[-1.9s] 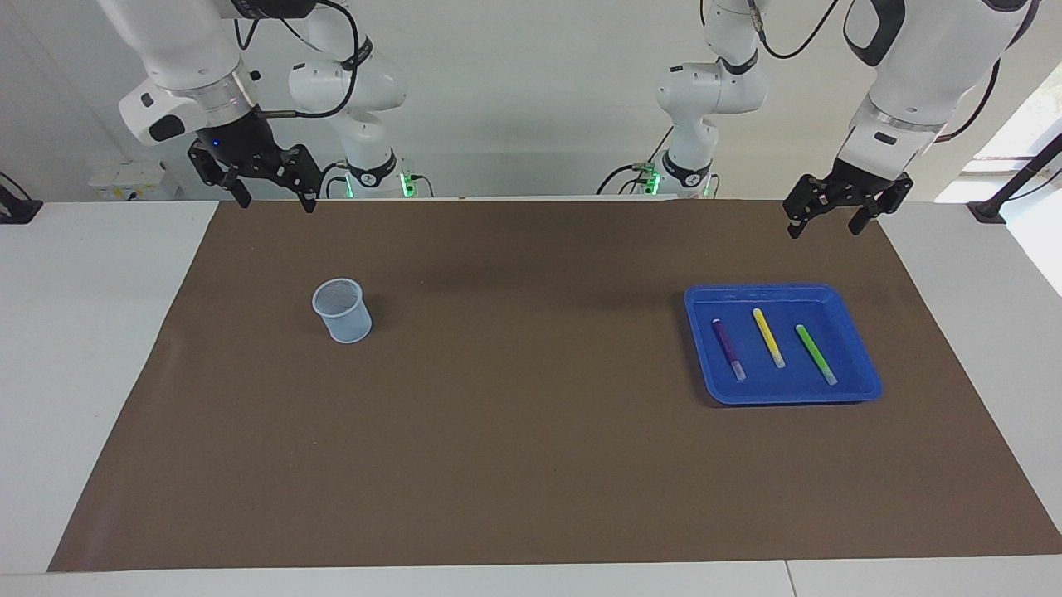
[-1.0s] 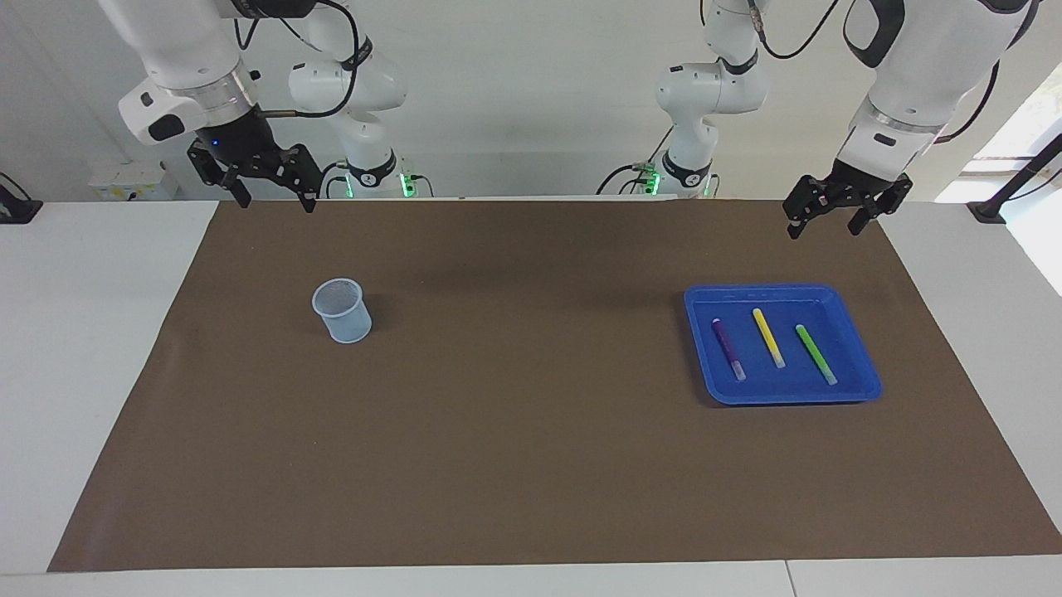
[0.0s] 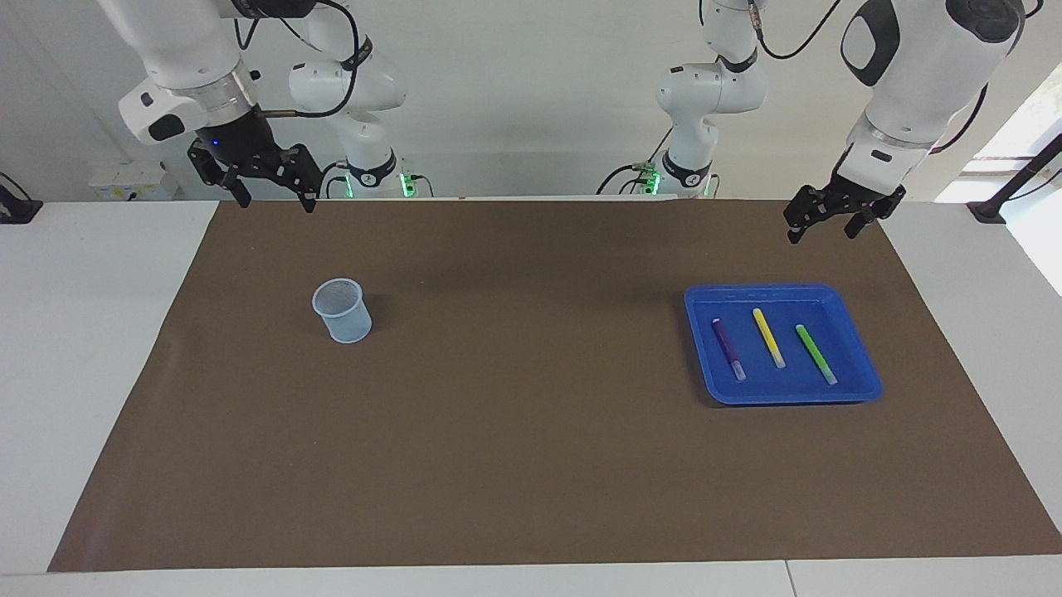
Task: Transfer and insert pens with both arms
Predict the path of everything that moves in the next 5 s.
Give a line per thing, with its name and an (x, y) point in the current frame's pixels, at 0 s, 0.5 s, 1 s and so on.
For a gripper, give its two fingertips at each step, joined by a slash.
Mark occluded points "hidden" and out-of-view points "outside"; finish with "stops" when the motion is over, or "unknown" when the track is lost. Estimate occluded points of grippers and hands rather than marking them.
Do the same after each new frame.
green pen: (816, 355) (816, 355) (816, 355) (816, 355) (816, 355) (814, 356) (814, 355) (815, 332) (775, 276) (669, 215) (575, 209)
robot's left gripper: (795, 239)/(848, 233) (805, 269)/(851, 262) (804, 335)/(846, 327) (796, 355)/(835, 347) (797, 356)/(824, 350) (806, 355)/(814, 353) (807, 354)/(815, 353) (813, 332)/(821, 331) (765, 274)/(771, 270) (658, 216)/(660, 209) (564, 212)/(564, 203)
robot's right gripper: (249, 203)/(309, 207) (249, 203)/(309, 207) (249, 203)/(309, 207) (249, 203)/(310, 207) (249, 203)/(310, 207) (251, 202)/(311, 207) (259, 201)/(319, 203) (265, 198)/(324, 201) (310, 196)/(363, 190) (351, 201)/(390, 189) (382, 193)/(410, 183)

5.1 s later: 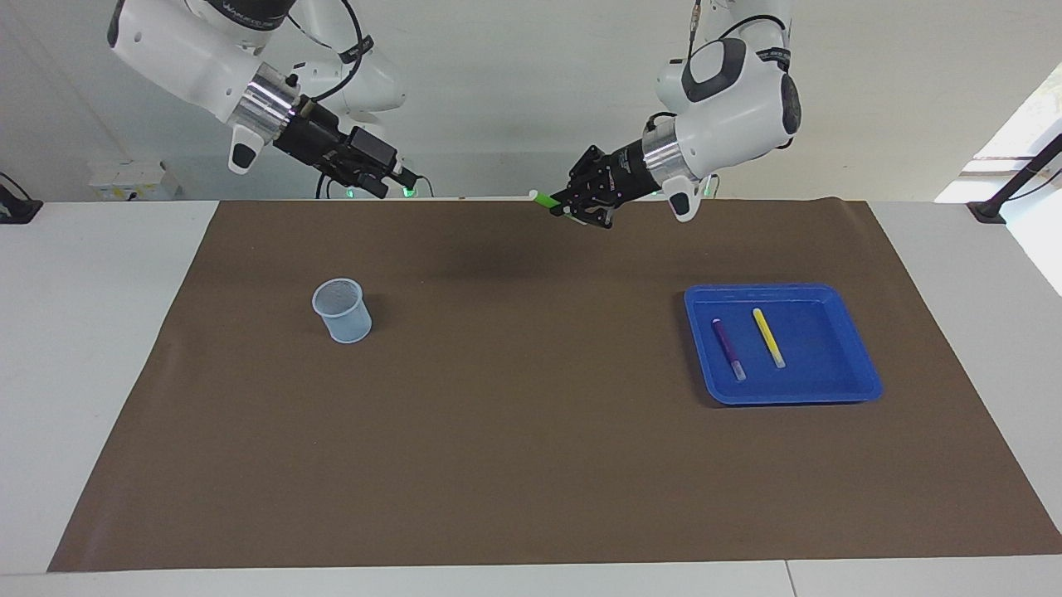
green pen: (558, 207) (511, 198) (506, 197) (506, 197) (506, 198) (506, 199) (505, 199) (472, 203) (413, 214) (363, 229) (320, 250)
robot's left gripper: (553, 212)/(552, 204) (502, 202)/(500, 194) (501, 204)/(499, 195) (501, 204)/(499, 195) (501, 204)/(499, 196) (502, 205)/(500, 196) (503, 212)/(497, 186) (517, 223)/(504, 175) (567, 255)/(546, 207) (596, 262)/(582, 217) (664, 274)/(663, 235)
robot's right gripper: (388, 193)/(415, 183) (442, 183)/(475, 172) (464, 189)/(503, 175) (475, 191)/(504, 180) (486, 190)/(502, 184) (488, 190)/(496, 187) (487, 190)/(494, 187) (455, 193)/(464, 190) (400, 202)/(409, 198) (351, 218)/(361, 215) (307, 233)/(317, 230)

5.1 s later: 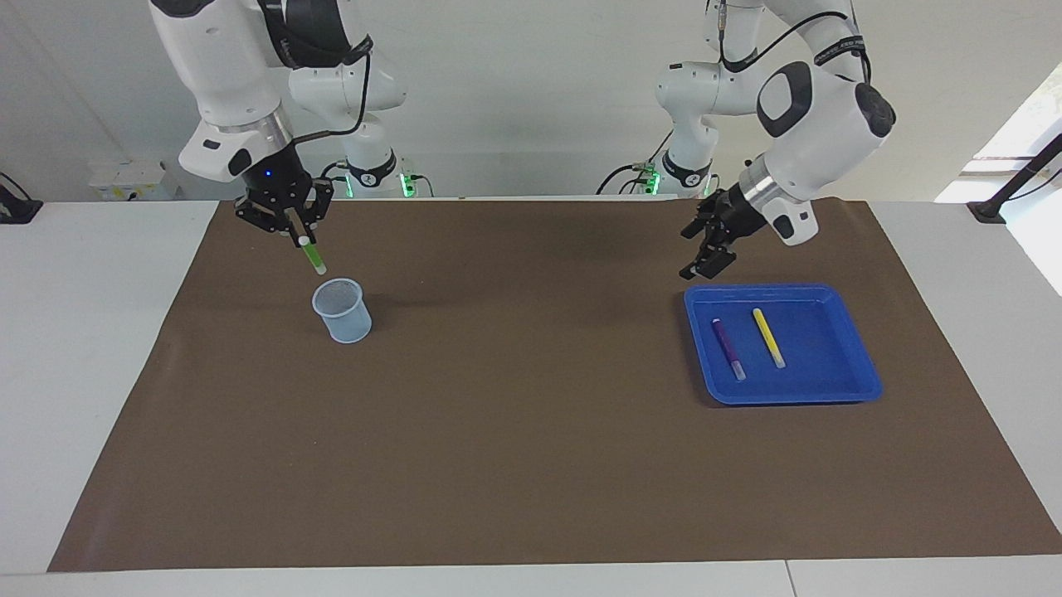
green pen: (312, 254) (329, 287) (335, 297) (345, 322) stops
yellow pen: (768, 338) (768, 338) (768, 338) (768, 338) (768, 338) (768, 338) (769, 337) (773, 328) (751, 289) (681, 233) (590, 194)
robot's left gripper: (685, 276)/(685, 239) (739, 277)/(763, 250) (770, 317)/(808, 303) (768, 340)/(809, 336) (758, 345)/(795, 342) (758, 346)/(786, 344) (768, 346)/(775, 345) (774, 338)/(781, 337) (762, 302)/(768, 298) (689, 238)/(691, 232) (584, 195)/(585, 187)
robot's right gripper: (301, 243)/(311, 241) (318, 277)/(328, 275) (316, 279)/(335, 274) (304, 249)/(357, 230) (337, 210)/(378, 188) (356, 200)/(391, 184) (359, 198)/(393, 184) (402, 191)/(434, 181) (453, 186)/(487, 180) (459, 185)/(493, 179) (489, 180)/(523, 176)

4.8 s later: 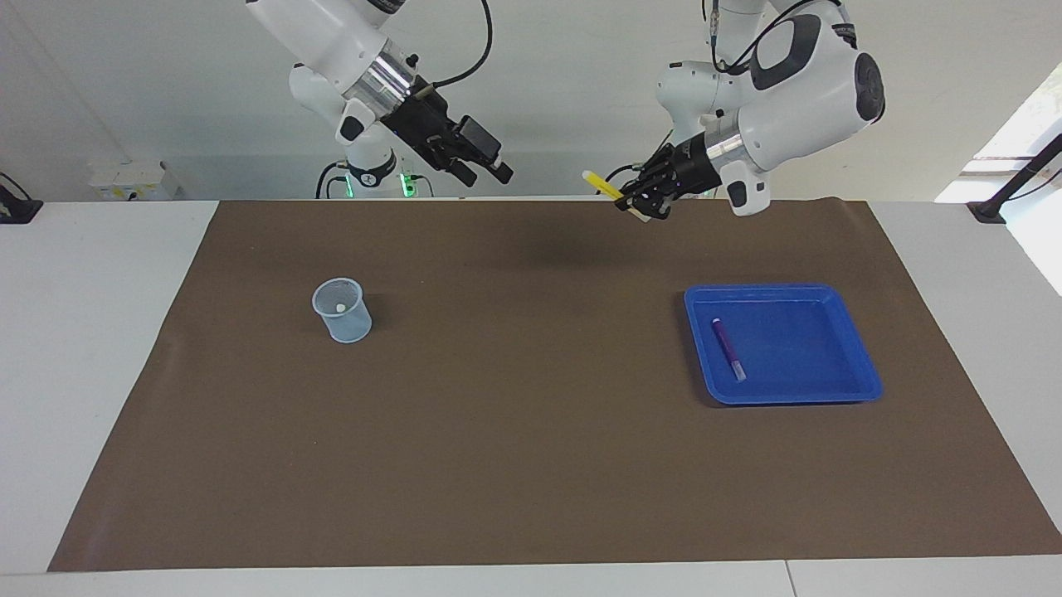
yellow pen: (616, 196) (545, 190) (539, 189) (539, 189) (539, 189) (536, 189) (531, 191) (472, 191) (381, 203) (328, 220) (331, 270)
robot's left gripper: (616, 204)/(618, 197) (543, 196)/(543, 188) (545, 199)/(544, 190) (543, 198)/(542, 189) (542, 199)/(541, 190) (542, 200)/(541, 191) (546, 208)/(542, 185) (574, 230)/(562, 181) (622, 255)/(617, 214) (702, 274)/(709, 241) (737, 309)/(768, 288)
robot's right gripper: (477, 182)/(511, 179) (508, 173)/(544, 167) (502, 169)/(545, 160) (507, 181)/(538, 174) (510, 185)/(535, 179) (519, 185)/(527, 184) (515, 187)/(523, 185) (452, 186)/(461, 184) (363, 203)/(373, 199) (317, 213)/(328, 209) (323, 267)/(333, 263)

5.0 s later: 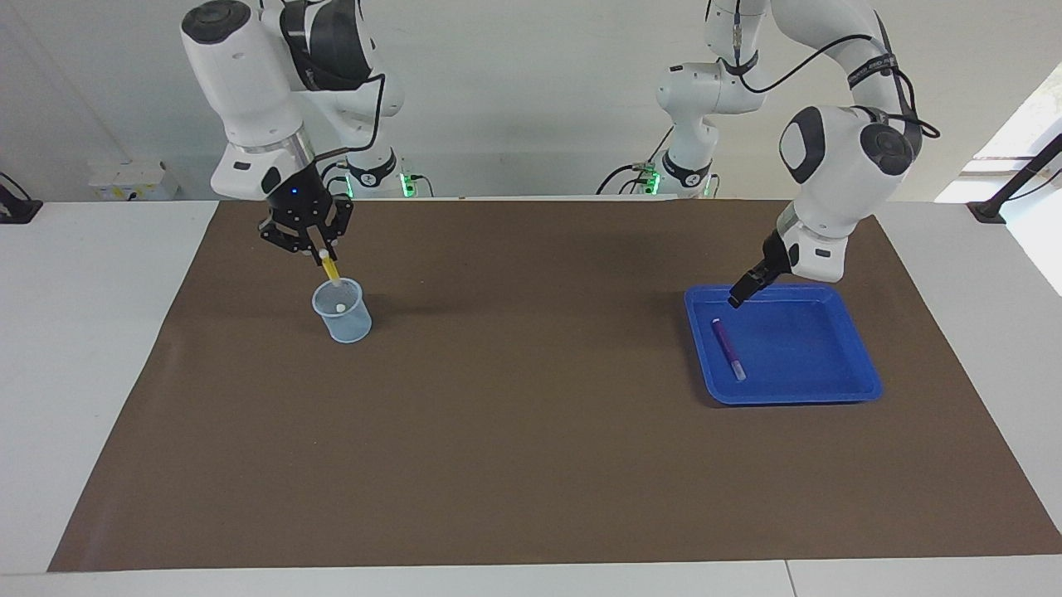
yellow pen: (330, 269) (339, 287) (343, 313) stops
purple pen: (728, 348) (728, 348) (728, 348) (728, 348) (730, 350) (732, 350) (732, 319) (689, 270) (607, 206) (571, 186) (564, 184)
robot's left gripper: (735, 304)/(765, 283) (733, 328)/(773, 318) (723, 343)/(763, 335) (713, 349)/(751, 342) (719, 351)/(741, 347) (726, 351)/(733, 350) (734, 330)/(741, 328) (703, 268)/(707, 263) (602, 205)/(604, 198) (564, 190)/(565, 182) (561, 192)/(561, 183)
robot's right gripper: (321, 262)/(332, 258) (331, 282)/(341, 278) (305, 273)/(351, 256) (335, 210)/(380, 186) (383, 192)/(420, 179) (426, 188)/(464, 180) (451, 186)/(488, 180) (463, 186)/(500, 181) (509, 180)/(546, 175) (530, 180)/(566, 173) (535, 173)/(573, 167)

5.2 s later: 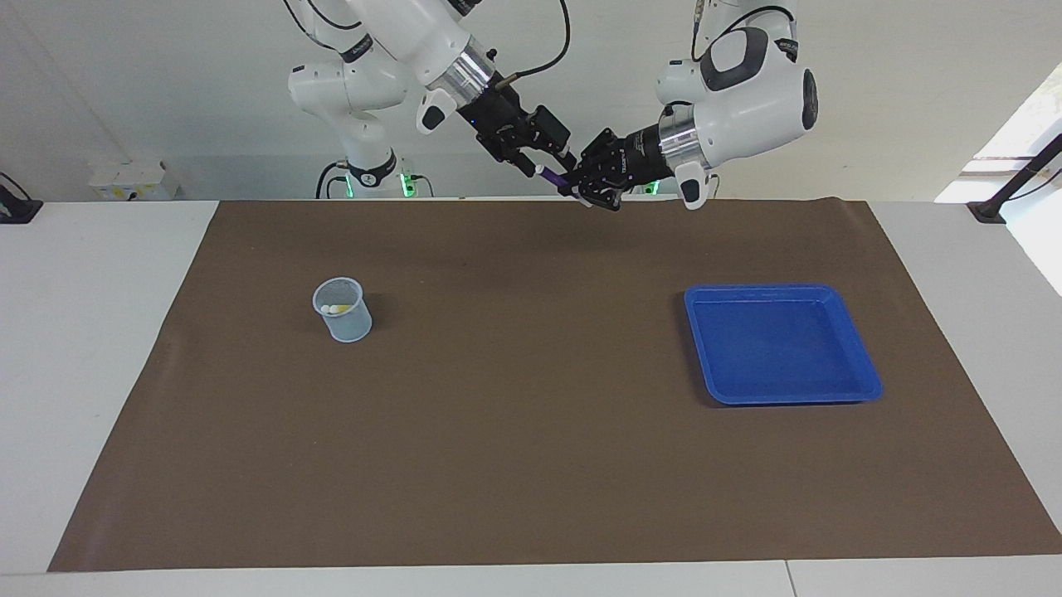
purple pen: (564, 184) (560, 186) (555, 188) (522, 193) (394, 209) (327, 261) (337, 289) (346, 313) stops
robot's left gripper: (561, 192)/(561, 183) (562, 193)/(562, 185) (562, 195)/(562, 184) (573, 214)/(569, 166) (603, 239)/(594, 195) (623, 251)/(609, 209) (677, 273)/(658, 234) (754, 271)/(769, 246) (783, 239)/(833, 230) (800, 217)/(860, 230) (799, 222)/(858, 235)
robot's right gripper: (536, 173)/(573, 167) (550, 177)/(560, 176) (549, 179)/(556, 178) (505, 182)/(514, 180) (382, 201)/(392, 198) (317, 257)/(327, 253) (322, 271)/(332, 267) (308, 270)/(341, 258) (309, 198)/(360, 174) (297, 197)/(350, 182) (251, 194)/(313, 189)

